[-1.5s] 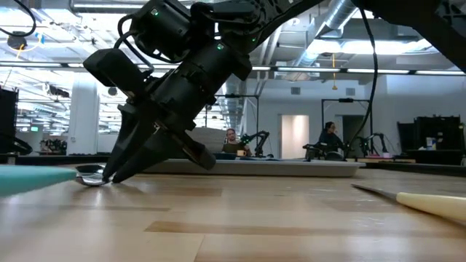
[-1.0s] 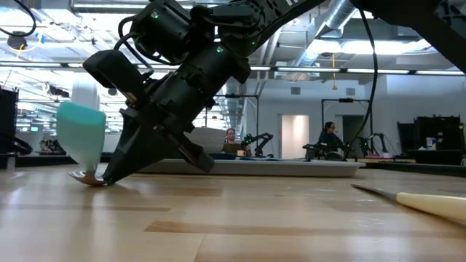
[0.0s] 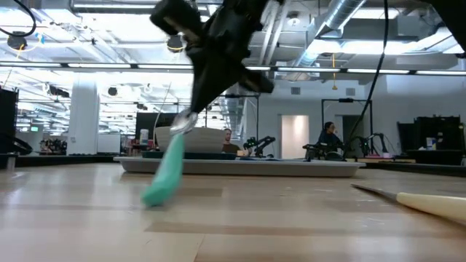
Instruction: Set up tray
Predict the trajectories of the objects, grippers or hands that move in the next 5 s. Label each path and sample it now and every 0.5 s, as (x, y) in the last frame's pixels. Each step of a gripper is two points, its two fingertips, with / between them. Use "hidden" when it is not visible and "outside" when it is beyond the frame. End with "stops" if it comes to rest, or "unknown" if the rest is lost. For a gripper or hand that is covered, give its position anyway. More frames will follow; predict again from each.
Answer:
spoon with teal handle: (170, 160) (193, 159) (217, 158) (212, 175) (202, 186) (202, 186) (199, 186) (193, 186) (195, 187) (197, 188) (192, 187)
robot's right gripper: (194, 111)/(194, 111) (230, 89)/(230, 89) (234, 80)/(234, 80) (258, 53)/(258, 53) (256, 93)/(261, 96) (286, 146)/(289, 148) (287, 161)/(293, 159) (243, 165)/(246, 163) (246, 166)/(244, 162) (260, 212)/(251, 204) (233, 161)/(229, 158)

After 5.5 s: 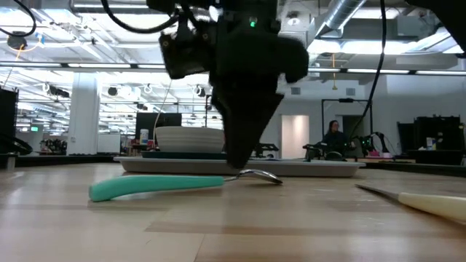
spoon with teal handle: (182, 184) (197, 182) (211, 166) (209, 121) (226, 92) (189, 60) (150, 41) (116, 29) (92, 13) (79, 4) (93, 11)
robot's left gripper: outside outside outside outside outside outside (107, 9)/outside (121, 11)/outside (118, 3)/outside (116, 6)/outside (126, 16)/outside
robot's right gripper: (240, 166)/(235, 162) (250, 194)/(244, 187) (244, 182)/(244, 181) (239, 120)/(239, 120) (254, 95)/(254, 95) (222, 57)/(222, 57) (192, 33)/(192, 33) (152, 16)/(152, 16) (143, 2)/(143, 2) outside (147, 5)/(147, 5)

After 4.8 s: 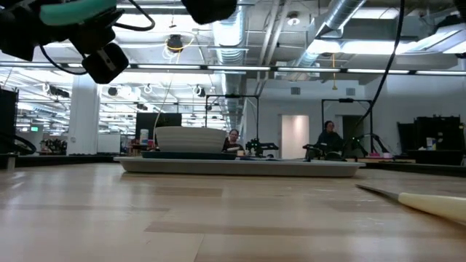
spoon with teal handle: (87, 7) (102, 17) (112, 23) (121, 31) (130, 41) (139, 51) (141, 51) (138, 59) (173, 75) (226, 76) (249, 96)
robot's left gripper: (122, 8)/outside (127, 21)/(121, 11) (128, 21)/(126, 16) (137, 27)/(135, 23) (151, 62)/(150, 59) (149, 60)/(148, 57) (148, 58)/(147, 55) (147, 62)/(146, 59) (145, 54)/(136, 37) (145, 45)/(131, 24) (143, 47)/(128, 27)
robot's right gripper: outside (148, 6)/(148, 6) (152, 9)/(147, 2) (165, 5)/outside (214, 15)/(218, 9) (178, 17)/(183, 24) (178, 18)/(182, 25) (169, 30)/(169, 31) (189, 41)/(189, 41) (242, 52)/(242, 52) (245, 75)/(245, 75)

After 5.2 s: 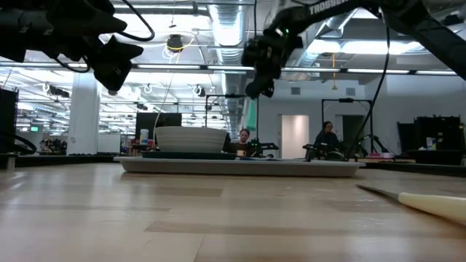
spoon with teal handle: (251, 108) (254, 126) (257, 143) (255, 144) (254, 146) (253, 147) (252, 148) (252, 148) (253, 153) (255, 160) (255, 160)
robot's left gripper: (142, 47)/(127, 27) (142, 52)/(127, 33) (142, 55)/(127, 36) stops
robot's right gripper: (250, 91)/(250, 91) (253, 110)/(253, 110) (254, 130)/(254, 130) (251, 132)/(251, 132) (250, 136)/(250, 137) (250, 138)/(250, 139) (246, 138)/(246, 139) (246, 138)/(246, 139) (247, 138)/(246, 139) (247, 139)/(247, 141) (255, 136)/(256, 138)

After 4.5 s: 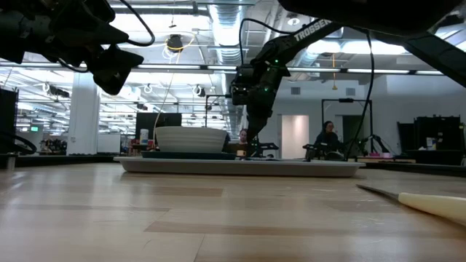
knife with cream handle: (421, 202) (421, 202) (421, 202) (421, 202) (421, 202) (421, 200) (419, 202) (412, 196) (393, 119) (315, 132) (297, 138)
robot's left gripper: (142, 57)/(128, 39) (142, 58)/(128, 39) (137, 73)/(121, 57) (127, 42)/(105, 24) (88, 3)/outside outside (91, 15)/outside (90, 19)/outside (88, 22)/outside (91, 26)/(59, 1) (107, 45)/(83, 26)
robot's right gripper: (247, 139)/(247, 141) (255, 136)/(256, 138) (280, 102)/(283, 107) (288, 79)/(299, 87) (372, 162)/(400, 168) (401, 205)/(436, 210) (427, 240)/(463, 243) (432, 232)/(440, 232) (356, 130)/(361, 131) (306, 136)/(309, 136) (291, 139)/(293, 140)

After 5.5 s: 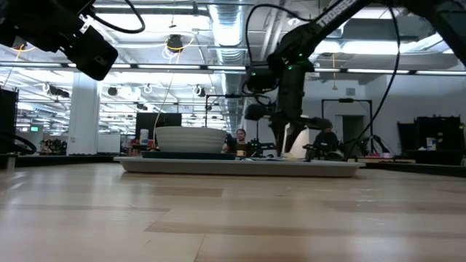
robot's left gripper: (107, 44)/(83, 25) (105, 47)/(81, 29) (105, 49)/(80, 30) (105, 49)/(80, 30) (99, 18)/outside (96, 24)/(76, 5) (103, 47)/(89, 32) (98, 43)/(80, 29) (95, 42)/(76, 27) (97, 43)/(78, 28) (99, 44)/(81, 31)
robot's right gripper: (281, 156)/(284, 157) (285, 163)/(287, 163) (287, 164)/(290, 164) (283, 165)/(294, 164) (282, 111)/(297, 111) (306, 17)/(317, 26) outside outside (371, 17)/(345, 37) (430, 21)/(393, 39) (433, 60)/(399, 74)

